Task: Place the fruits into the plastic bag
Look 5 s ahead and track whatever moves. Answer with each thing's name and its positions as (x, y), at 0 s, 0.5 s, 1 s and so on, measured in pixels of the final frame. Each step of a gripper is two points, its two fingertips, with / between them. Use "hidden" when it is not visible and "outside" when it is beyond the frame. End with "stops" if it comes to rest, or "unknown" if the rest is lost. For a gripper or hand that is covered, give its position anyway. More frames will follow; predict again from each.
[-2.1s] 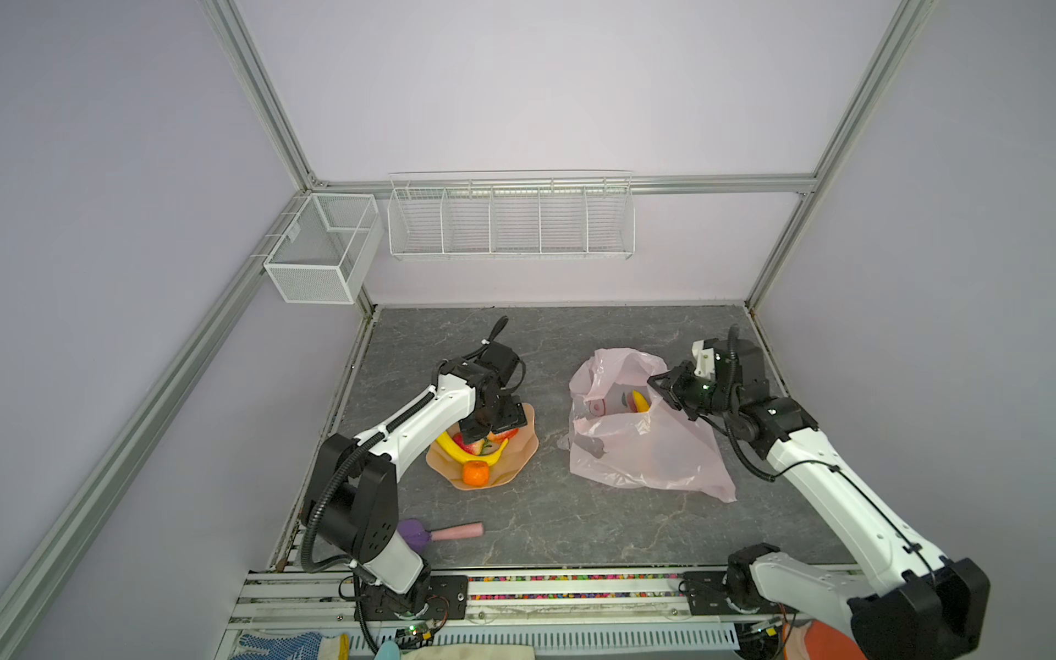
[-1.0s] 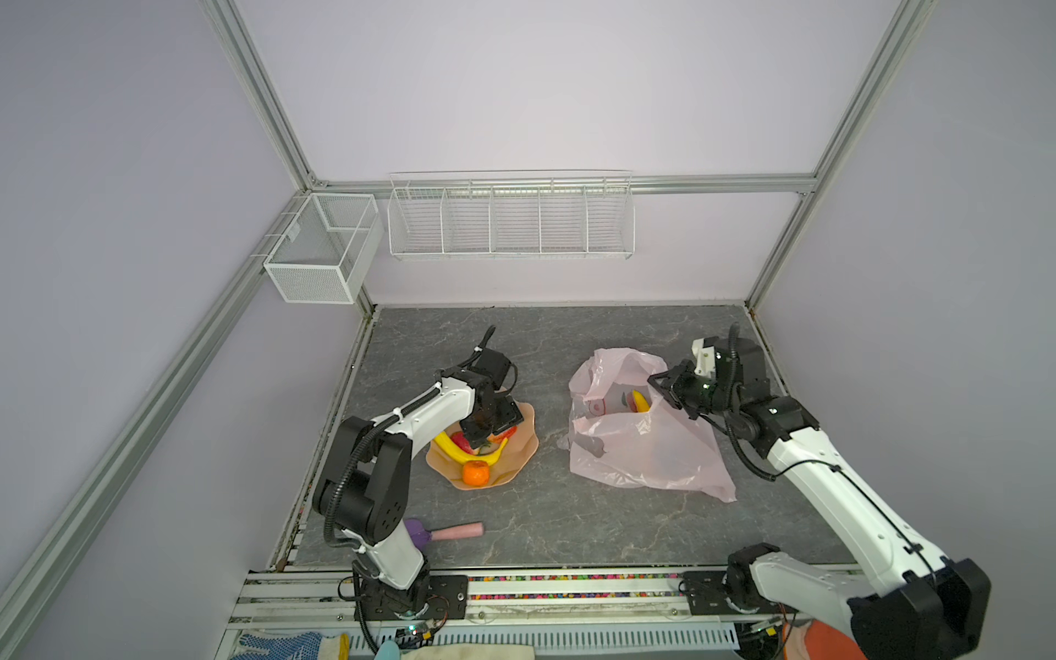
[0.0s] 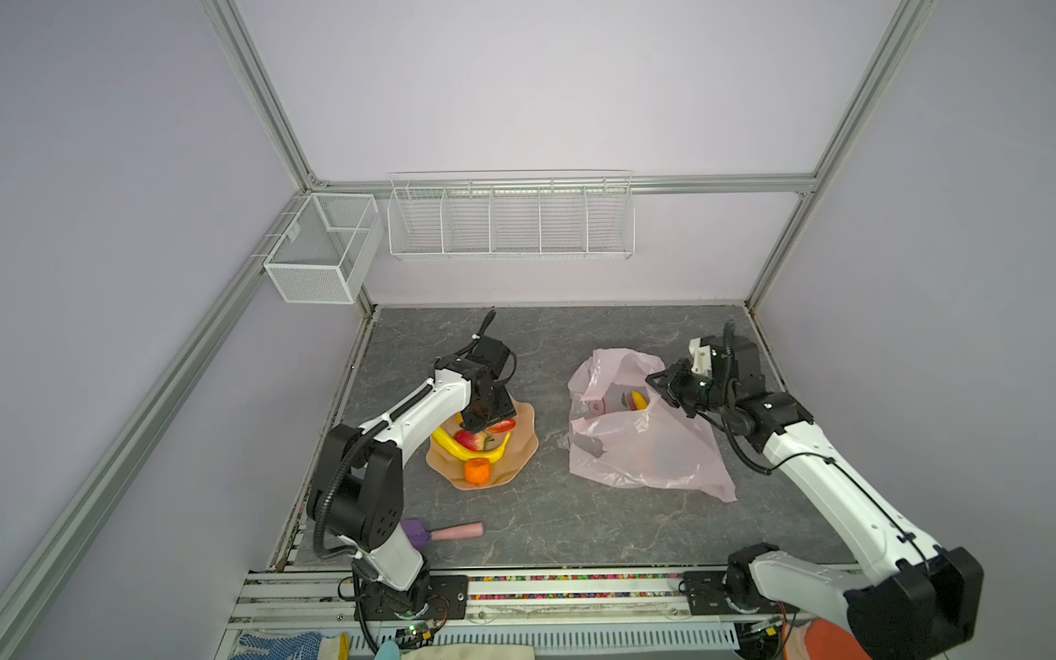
red strawberry: (500, 427) (499, 429) (500, 430) (501, 433) (504, 429) (509, 416) (526, 404) (576, 403) (594, 426) (606, 431) hidden
robot's left gripper: (485, 426)/(507, 416) (490, 412)/(508, 404) (485, 431)/(510, 421) (490, 434)/(513, 424) (492, 435)/(511, 427) (496, 417)/(510, 411) (518, 399)/(532, 393) (572, 397)/(583, 393) (591, 421)/(602, 419) (609, 437)/(621, 437) (628, 434)/(640, 435)

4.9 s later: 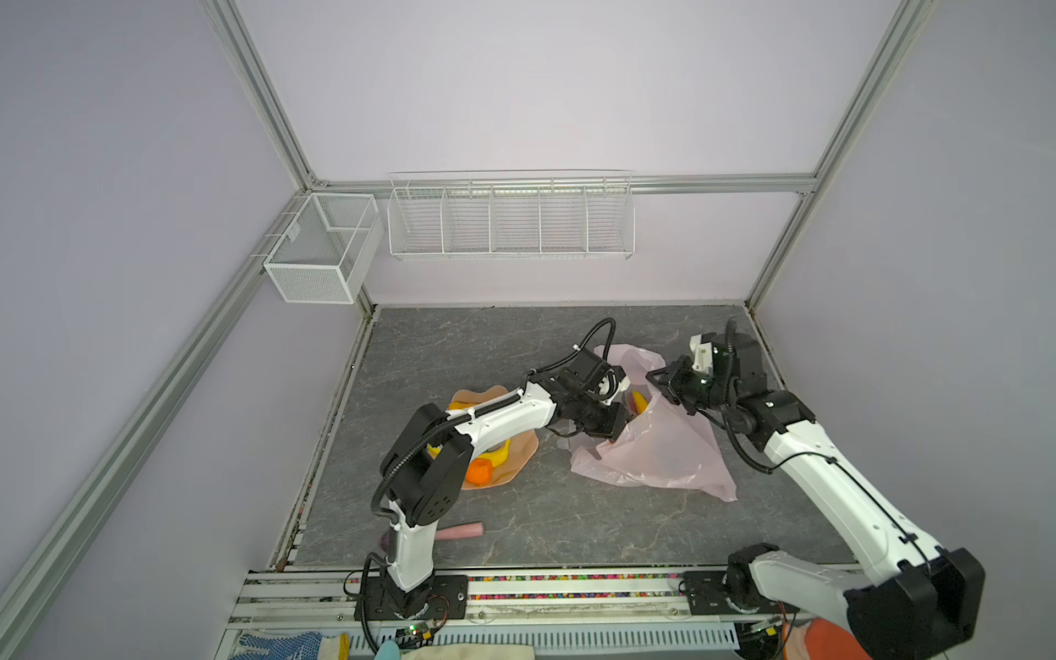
pink plastic bag: (642, 426) (642, 427) (642, 427) (642, 427) (640, 426) (613, 412) stops
robot's left gripper: (625, 435)/(637, 437) (649, 437)/(661, 438) (657, 427)/(681, 426) (639, 424)/(674, 422) (578, 422)/(617, 421) (522, 415)/(559, 405) (568, 413)/(604, 407) (531, 414)/(569, 406) (458, 418)/(492, 396) (449, 433)/(482, 410) (452, 434)/(482, 413)

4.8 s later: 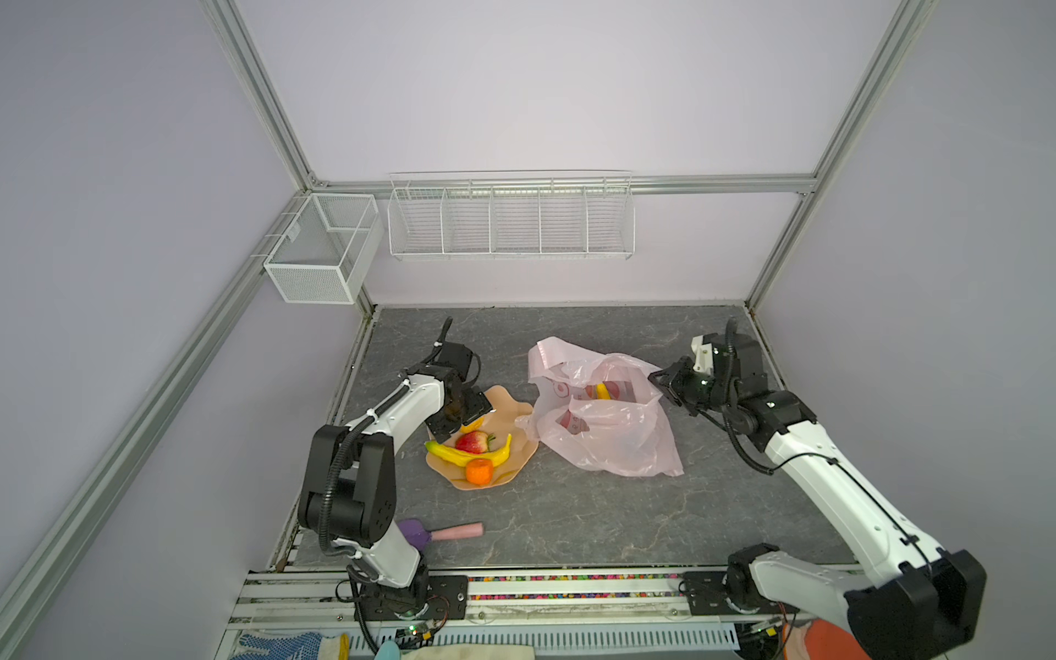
yellow-orange pear: (465, 417) (466, 412) (472, 402) (508, 385) (563, 371) (596, 379) (601, 393) (607, 407) (608, 418) (605, 426) (607, 429)
robot's left gripper: (451, 435)/(482, 413) (459, 428)/(479, 415) (460, 404)/(480, 392) (504, 391)/(524, 387) (559, 375)/(580, 385) (578, 376)/(596, 393) (580, 400)/(597, 418) (591, 422)/(606, 439) (609, 418)/(623, 433) (622, 424)/(644, 441) (614, 413)/(646, 429)

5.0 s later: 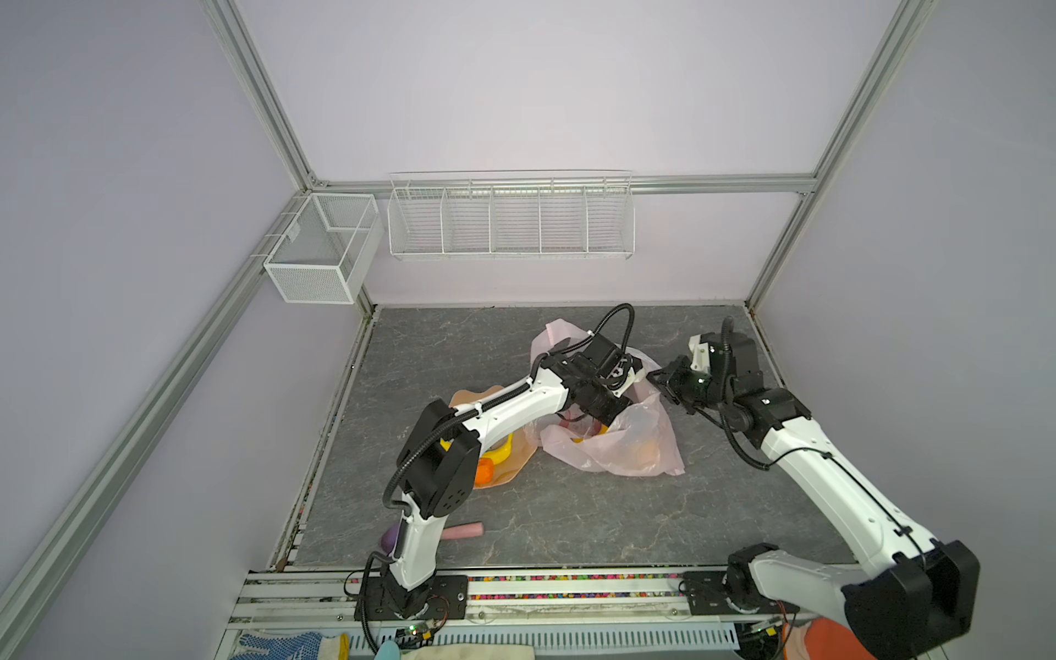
yellow-orange pear: (604, 427) (644, 450) stops
red and yellow strawberry: hidden (477, 441) (477, 441) hidden (477, 441) (480, 442) (485, 440) (489, 436) (490, 430) (486, 405) (489, 395)
robot's left gripper: (616, 414)/(648, 432) (587, 402)/(625, 416) (533, 419)/(575, 422) (474, 444)/(516, 431) (465, 442)/(501, 425) (469, 448)/(504, 430) (472, 440)/(503, 425) (477, 438)/(499, 429) (480, 425)/(495, 419) (477, 399)/(493, 394) (482, 380)/(499, 381)

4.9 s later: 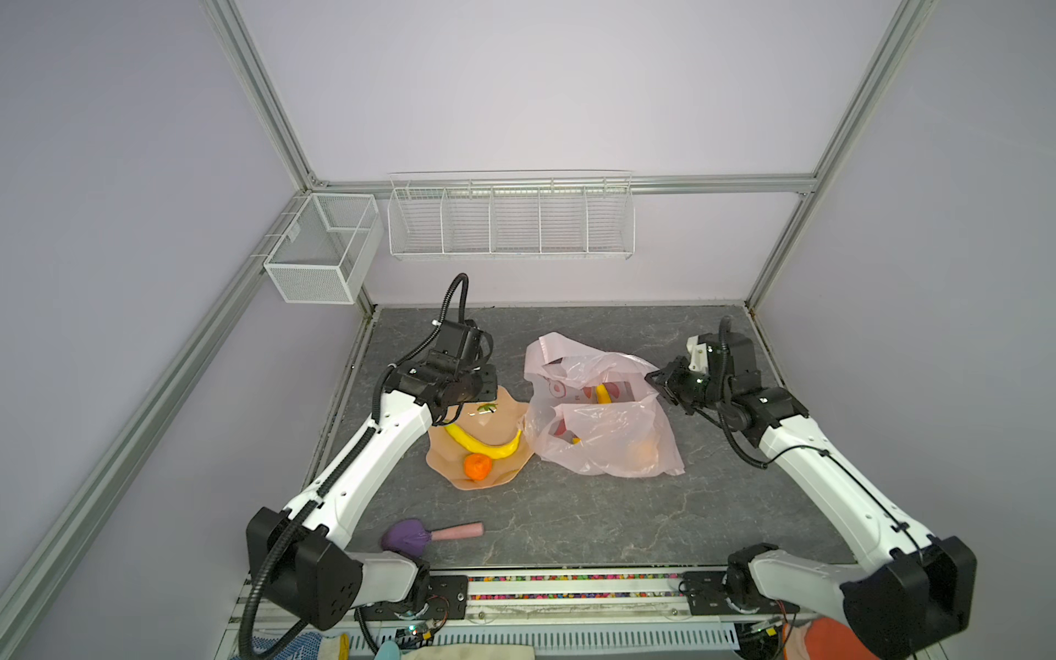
red and yellow strawberry: (483, 399) (523, 368) (559, 372) (586, 393) (595, 411) hidden hidden (592, 416) hidden hidden hidden
robot's left gripper: (477, 383)/(494, 382) (518, 368)/(532, 378) (554, 367)/(565, 382) (582, 389)/(591, 403) (599, 421)/(606, 435) (614, 417)/(622, 430) (619, 411)/(633, 426) (604, 387)/(629, 402) (565, 392)/(595, 403) (482, 422)/(516, 409) (449, 452)/(475, 428)

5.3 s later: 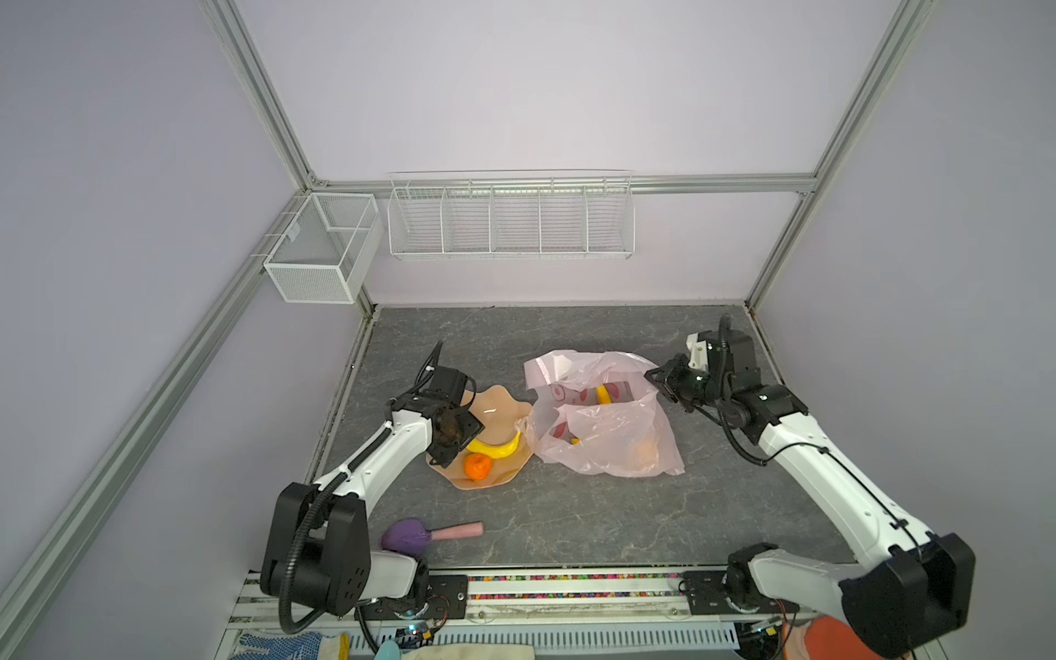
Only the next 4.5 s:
yellow banana: (483, 446) (483, 446) (487, 447) (487, 422) (487, 398) (527, 383) (560, 379) (581, 389) (590, 414) (607, 444)
robot's left gripper: (452, 455)/(474, 432) (462, 451)/(477, 435) (468, 445)/(474, 439) (463, 410)/(470, 404) (451, 390)/(460, 385) (509, 332)/(520, 331) (534, 336)/(545, 336) (556, 357)/(566, 356) (570, 376)/(580, 376) (586, 398)/(595, 399)

